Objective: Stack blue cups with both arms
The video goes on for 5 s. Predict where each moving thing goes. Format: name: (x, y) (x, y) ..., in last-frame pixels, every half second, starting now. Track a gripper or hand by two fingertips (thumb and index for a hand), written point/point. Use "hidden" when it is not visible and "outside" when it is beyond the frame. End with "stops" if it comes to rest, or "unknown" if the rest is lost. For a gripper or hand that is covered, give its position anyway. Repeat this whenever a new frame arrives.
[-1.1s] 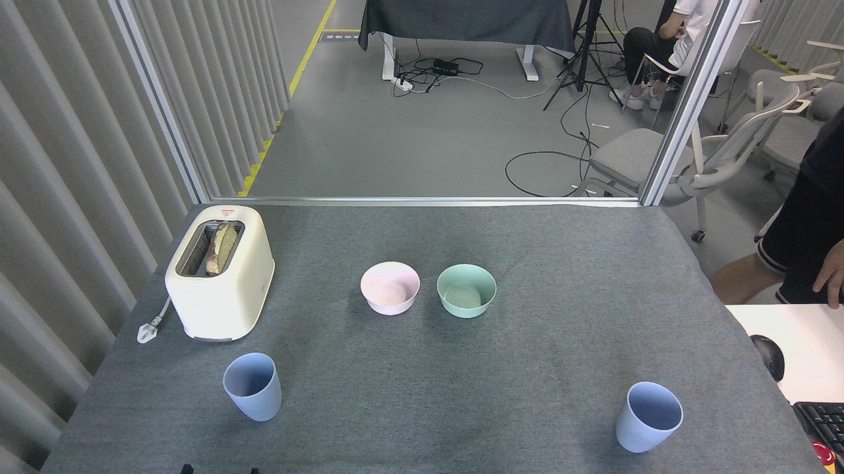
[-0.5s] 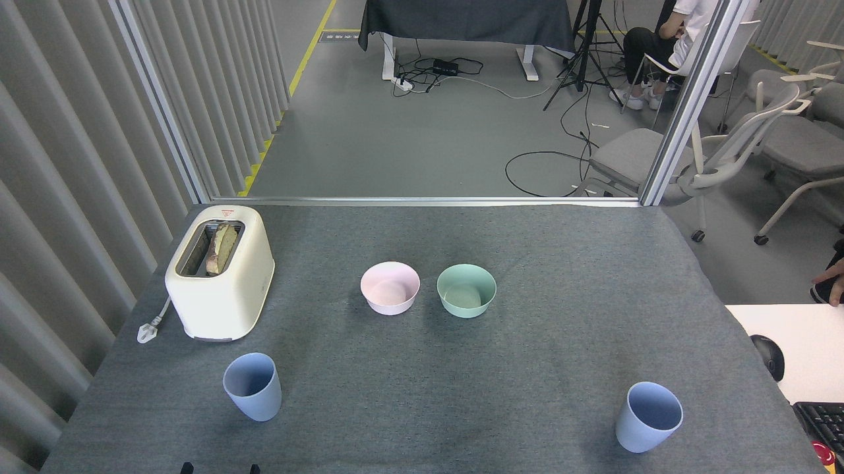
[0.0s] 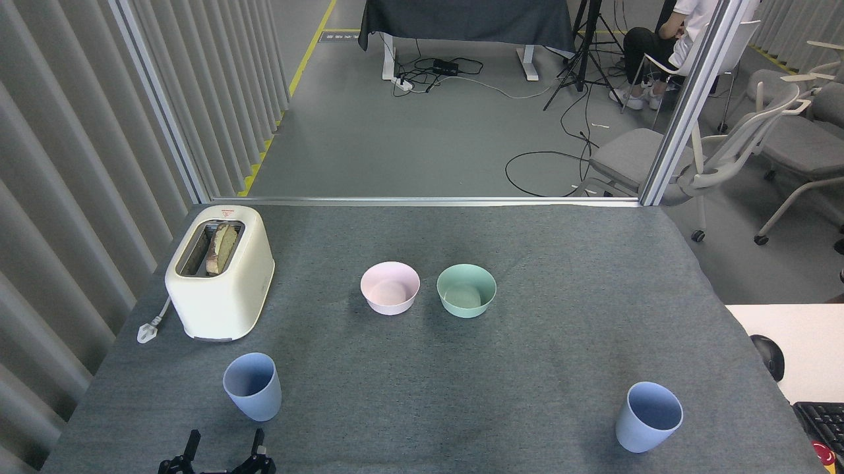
blue cup: (252, 386) (252, 386) (252, 385) (255, 382) (288, 384) (395, 404) (425, 413) stops
human hand: outside outside (787, 176)/(764, 189) (769, 172)/(749, 185) (763, 173)/(741, 186) (769, 177)/(748, 191) (765, 180)/(743, 195) (768, 181)/(745, 196) stops
robot's left gripper: (209, 433)/(267, 433) (220, 409)/(275, 409) (229, 391)/(283, 391) (244, 372)/(293, 373) (256, 362)/(293, 364) (410, 400)/(445, 424) (422, 394)/(459, 420) (409, 402)/(455, 430) (338, 447)/(387, 468) outside outside
robot's right gripper: outside outside outside outside outside outside outside outside outside (676, 463)/(618, 465) (678, 427)/(621, 429)

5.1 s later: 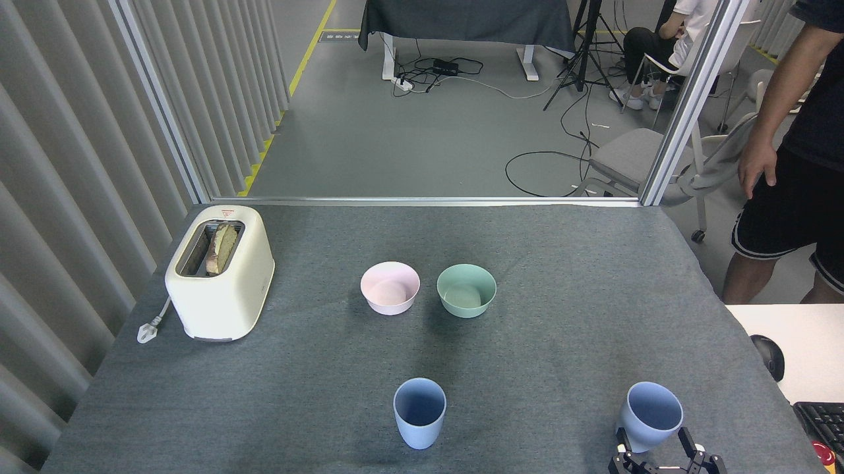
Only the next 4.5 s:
blue cup: (649, 416) (649, 416) (619, 378) (524, 339) (416, 348) (417, 367) (420, 381) (419, 392) (416, 399) (424, 393)
human hand: (772, 184)/(749, 198) (773, 186)/(749, 199) (773, 186)/(750, 199) (772, 184)/(750, 198) (773, 184)/(750, 198) (772, 185)/(749, 198) (771, 186)/(748, 199) (777, 188)/(753, 201) (786, 192)/(761, 205) (822, 216)/(793, 232)
robot's left gripper: outside outside outside outside outside outside outside outside outside (245, 469)/outside
robot's right gripper: (677, 424)/(620, 426) (676, 407)/(620, 409) (660, 392)/(624, 393) (495, 290)/(459, 301) (422, 330)/(384, 349) (426, 344)/(388, 362) (428, 358)/(390, 377) (451, 372)/(398, 395) (538, 314)/(482, 320) (686, 473)/(628, 471)

